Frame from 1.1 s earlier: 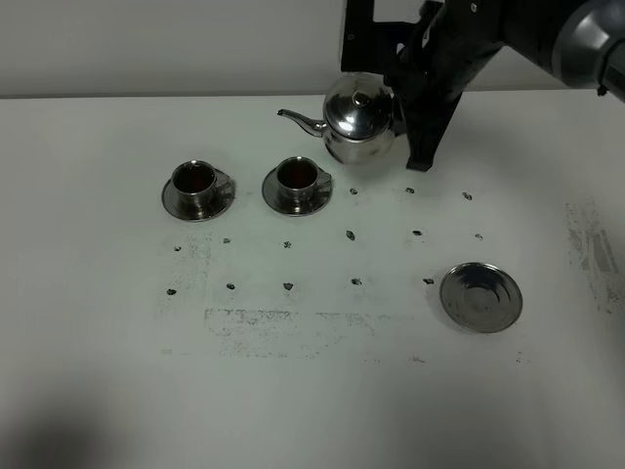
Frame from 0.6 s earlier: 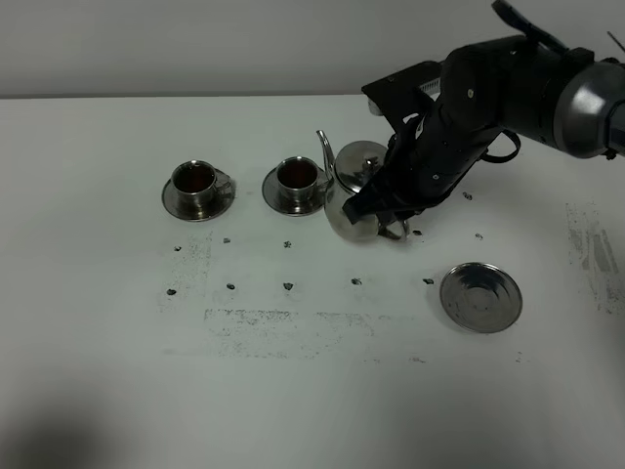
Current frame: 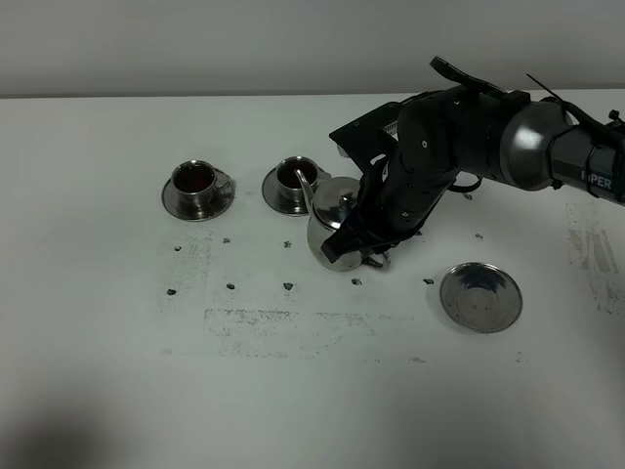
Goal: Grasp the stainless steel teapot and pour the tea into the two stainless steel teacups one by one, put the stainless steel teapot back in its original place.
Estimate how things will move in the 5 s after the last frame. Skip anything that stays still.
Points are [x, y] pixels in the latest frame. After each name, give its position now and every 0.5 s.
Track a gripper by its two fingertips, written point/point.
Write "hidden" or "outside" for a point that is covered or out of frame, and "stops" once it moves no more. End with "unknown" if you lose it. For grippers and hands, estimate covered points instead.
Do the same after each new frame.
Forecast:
stainless steel teapot: [341, 222] [384, 201] [504, 256] [497, 262] [491, 271] [489, 271] stops
black robot gripper: [362, 255]/[377, 248] [407, 246]/[422, 239] [519, 301]/[534, 294] [508, 306]/[524, 299] [501, 314]/[517, 307] [499, 314]/[515, 307] [495, 323]/[527, 309] [541, 229]/[540, 198] [619, 264]/[619, 215] outside outside

